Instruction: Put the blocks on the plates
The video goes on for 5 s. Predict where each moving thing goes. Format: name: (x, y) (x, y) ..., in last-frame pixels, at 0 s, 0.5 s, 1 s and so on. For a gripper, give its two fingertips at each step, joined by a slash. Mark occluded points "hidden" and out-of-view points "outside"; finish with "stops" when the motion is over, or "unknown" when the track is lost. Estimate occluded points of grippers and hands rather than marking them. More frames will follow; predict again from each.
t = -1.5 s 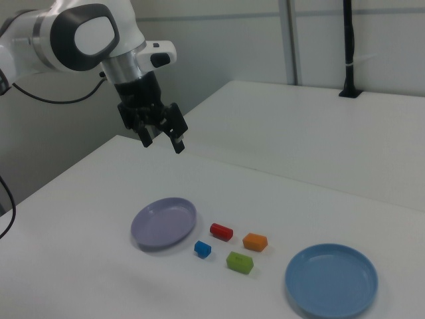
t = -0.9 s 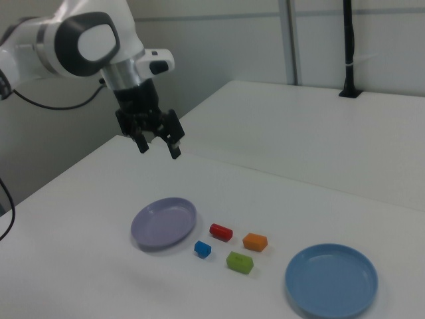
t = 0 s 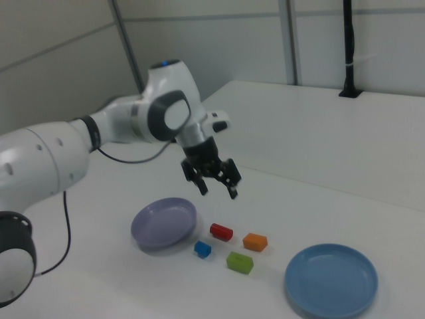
orange block: (255, 242) (255, 242) (255, 242) (259, 241) (280, 237) (300, 233) (310, 243) (320, 252) (326, 258) stops
gripper: (234, 196)/(207, 193) (258, 223)/(232, 221) (270, 237)/(243, 235) (267, 243)/(250, 242) (269, 223)/(253, 221) (312, 233)/(294, 229) (330, 254)/(312, 250) (337, 237)/(309, 232) (298, 230)/(268, 226) (256, 249)/(227, 246) (249, 265)/(220, 261)

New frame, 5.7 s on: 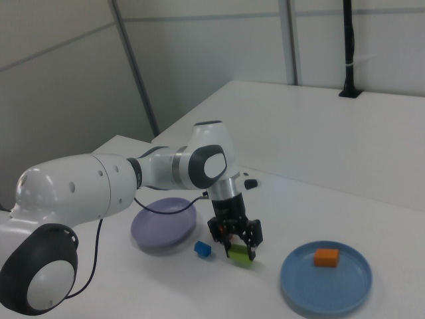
green block: (240, 255) (276, 257) (305, 260) (310, 265) stops
red cylinder block: (221, 232) (221, 232) (221, 232) (221, 232) (221, 232) (221, 232) (216, 226) (211, 220) (207, 215) (190, 220) (176, 226)
gripper: (253, 260)/(232, 258) (283, 246)/(262, 242) (321, 269)/(298, 264) (322, 265)/(290, 258) (275, 222)/(246, 216) (239, 218)/(215, 213) (230, 230)/(206, 225) (230, 237)/(212, 234) (217, 223)/(199, 221) (187, 211)/(170, 209) (184, 216)/(162, 213)

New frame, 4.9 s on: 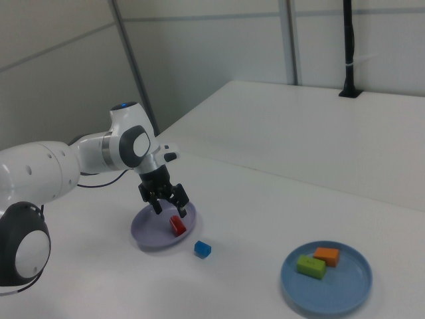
red cylinder block: (177, 225) (169, 229) (164, 231) (161, 233) (162, 232) (163, 232) (164, 232) stops
blue cube: (203, 249) (203, 249) (203, 249) (202, 247) (198, 231) (193, 218) (190, 220) (186, 223) stops
gripper: (184, 216)/(162, 213) (194, 226)/(171, 226) (214, 244)/(190, 243) (215, 249)/(199, 249) (213, 247)/(202, 247) (197, 215)/(186, 214) (194, 219)/(183, 218) (198, 216)/(179, 214) (198, 184)/(174, 183) (190, 177)/(162, 178) (168, 165)/(139, 162)

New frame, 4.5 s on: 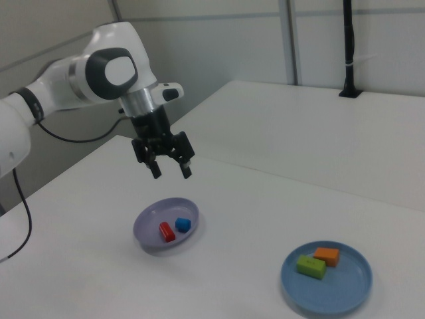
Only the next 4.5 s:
gripper: (187, 177)/(159, 177) (166, 163)/(138, 160) (153, 155)/(124, 151) (154, 165)/(125, 160) (150, 165)/(123, 159) (145, 164)/(117, 158) (141, 164)/(113, 157) (141, 164)/(113, 157) (137, 157)/(114, 147) (137, 158)/(117, 147)

